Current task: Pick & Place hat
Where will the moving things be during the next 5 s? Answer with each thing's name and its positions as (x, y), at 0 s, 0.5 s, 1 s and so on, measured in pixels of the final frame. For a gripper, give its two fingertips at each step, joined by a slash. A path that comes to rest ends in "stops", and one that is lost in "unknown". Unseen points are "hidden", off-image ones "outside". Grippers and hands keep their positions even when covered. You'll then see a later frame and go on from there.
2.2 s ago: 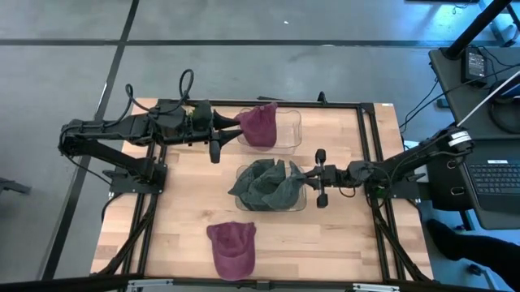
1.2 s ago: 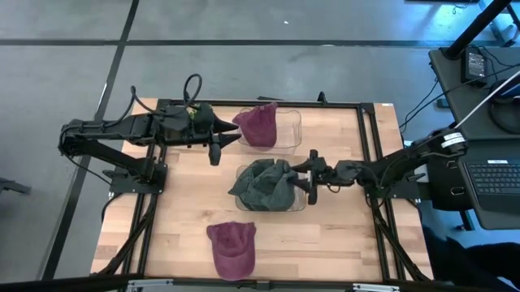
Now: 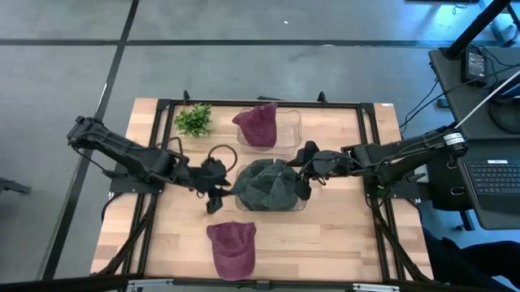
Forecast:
maroon baseball cap: (232, 249) (232, 249) (232, 249) (232, 249) (232, 247) (227, 239) (252, 189) (263, 171) (268, 172) (273, 155) (275, 125)
robot's left gripper: (231, 186)/(233, 193) (228, 209)/(229, 216) (228, 223)/(229, 231) (225, 222)/(227, 231) (225, 228)/(225, 228) (223, 232)/(223, 232) (239, 178)/(239, 178) (263, 165)/(263, 165) (263, 160)/(263, 160) (262, 151)/(262, 156) (234, 134)/(234, 143)
robot's right gripper: (282, 177)/(286, 165) (283, 178)/(285, 166) (283, 178)/(286, 166) (283, 178)/(286, 166) (283, 178)/(286, 166) (275, 175)/(276, 162) (281, 157)/(278, 140) (266, 167)/(262, 151) (264, 165)/(262, 156) (267, 155)/(266, 153) (279, 110)/(279, 108)

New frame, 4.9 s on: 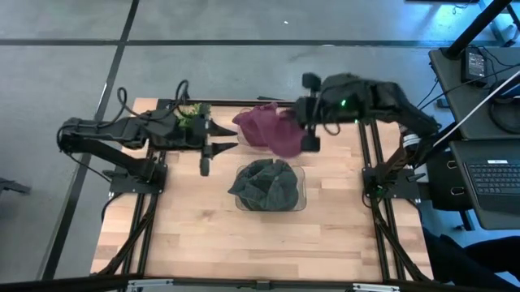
maroon baseball cap: (277, 131) (266, 122) (263, 125) (263, 126) stops
robot's left gripper: (238, 134)/(239, 143) (227, 134)/(229, 141) (225, 127)/(227, 134) (224, 126)/(227, 132) (223, 124)/(226, 131) (223, 123)/(226, 129) (223, 125)/(226, 131) (223, 125)/(226, 131) (213, 121)/(216, 128) (208, 141)/(210, 147) (201, 147)/(202, 152)
robot's right gripper: (280, 120)/(280, 117) (264, 110)/(263, 108) (267, 111)/(267, 109) (268, 109)/(268, 107) (270, 123)/(270, 121) (272, 122)/(272, 118) (273, 121)/(274, 116) (272, 117)/(277, 103) (274, 116)/(281, 102) (315, 161)/(315, 145) (323, 166)/(321, 150)

